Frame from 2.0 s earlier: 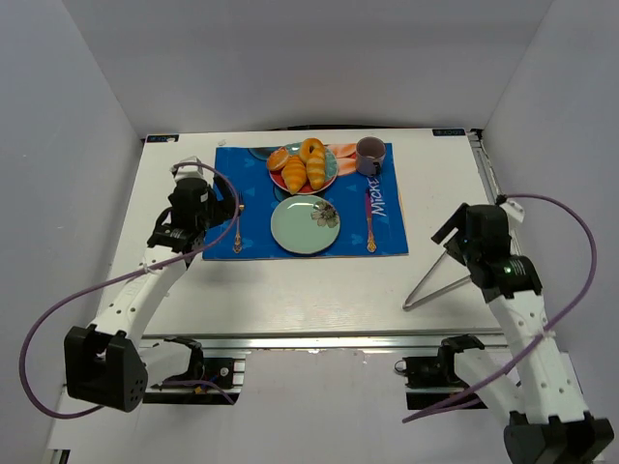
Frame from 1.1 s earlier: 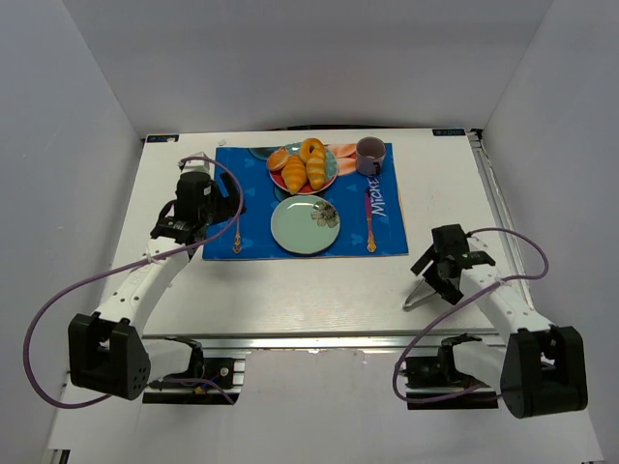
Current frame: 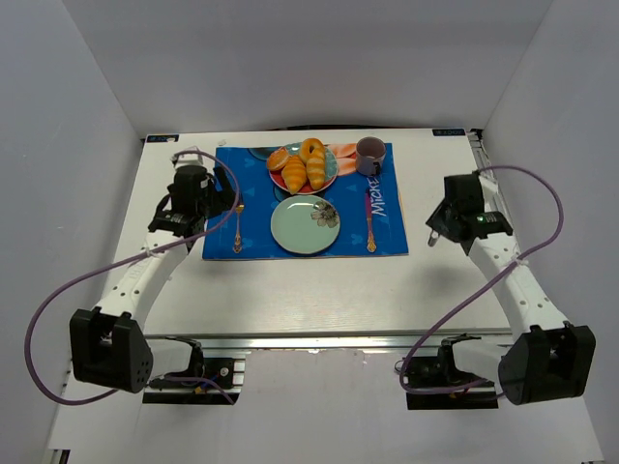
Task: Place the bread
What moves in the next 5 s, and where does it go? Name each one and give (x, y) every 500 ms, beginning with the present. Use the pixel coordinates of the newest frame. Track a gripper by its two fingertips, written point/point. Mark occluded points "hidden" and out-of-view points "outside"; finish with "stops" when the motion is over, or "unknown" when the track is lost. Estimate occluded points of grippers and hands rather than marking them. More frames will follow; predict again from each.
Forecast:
metal tongs: (455, 211) (385, 175) (344, 177) (337, 171) (335, 176) (330, 183) (329, 187) (331, 185) (335, 186) (340, 209) (331, 235)
striped oblong bread roll: (316, 170) (316, 170) (317, 170) (318, 169) (317, 169) (318, 169) (319, 169) (319, 167) (318, 167) (317, 192) (307, 221)
robot's left gripper: (202, 204)/(231, 194) (166, 179)/(191, 162) (164, 183)/(189, 166) (167, 189)/(192, 172) (167, 189)/(193, 172) (167, 189)/(193, 172) (168, 192)/(193, 175) (169, 195)/(194, 177) (170, 194)/(195, 177) stops
robot's right gripper: (433, 222)/(443, 228) (366, 188)/(375, 188) (340, 188)/(350, 187) (335, 179)/(348, 179) (333, 185)/(347, 185) (329, 193)/(343, 193) (331, 195)/(342, 196) (333, 195)/(340, 196) (334, 187)/(340, 187) (343, 221)/(348, 221) (334, 247)/(339, 247)

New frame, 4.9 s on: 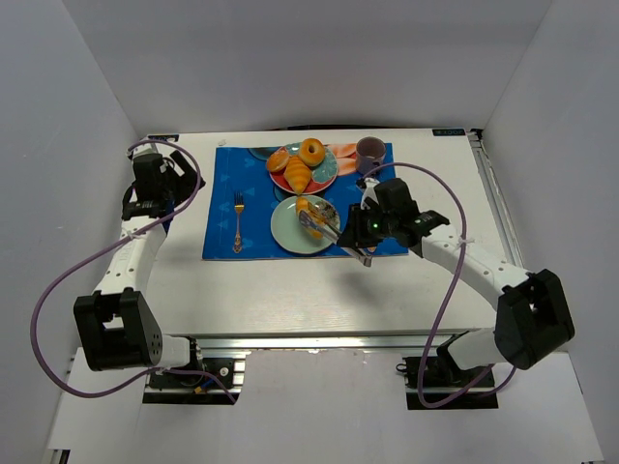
metal tongs: (334, 232) (325, 243) (321, 241) (319, 234) (318, 202) (313, 193) (311, 195) (309, 196) (310, 195) (313, 191) (330, 212)
striped oblong bread roll: (309, 218) (301, 231) (298, 233) stops
small round bun: (278, 160) (278, 160) (278, 160) (278, 160) (278, 160) (278, 160) (278, 160) (277, 161) (278, 162) (290, 165) (304, 174)
robot's right gripper: (338, 243)/(343, 242) (328, 254)/(334, 253) (323, 253)/(334, 251) (322, 244)/(334, 242) (322, 213)/(336, 210) (314, 206)/(328, 206) (310, 204)/(324, 206) (309, 207)/(319, 209) (310, 201)/(316, 203) (315, 196)/(320, 198) (335, 224)/(340, 224)

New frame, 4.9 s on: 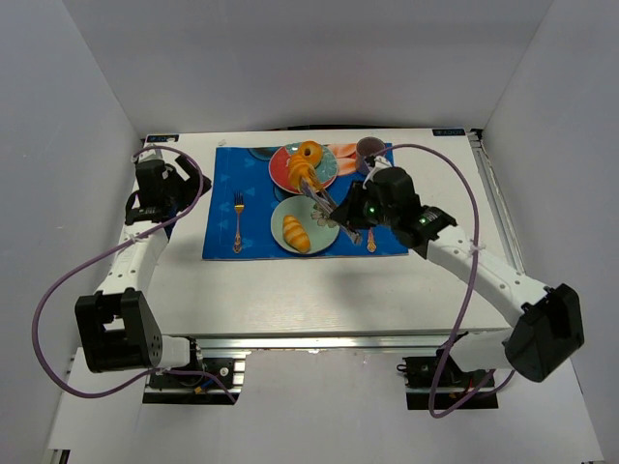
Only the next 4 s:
metal tongs: (329, 207) (339, 241) (339, 241) (345, 237) (392, 222) (449, 244) (446, 268) stops
golden croissant: (303, 175) (312, 215) (312, 217) (314, 220) stops
robot's left gripper: (185, 197)/(208, 180) (186, 196)/(208, 179) (186, 196)/(208, 179) (188, 197)/(209, 180) (188, 195)/(210, 178) (197, 194)/(218, 178) (198, 194)/(219, 178) (196, 198)/(218, 182) (188, 206)/(211, 190)
robot's right gripper: (331, 215)/(336, 215) (342, 249)/(346, 250) (339, 249)/(350, 250) (341, 245)/(355, 246) (380, 224)/(394, 229) (445, 252)/(454, 263) (425, 273)/(438, 292) (430, 231)/(451, 256) (431, 209)/(458, 229)

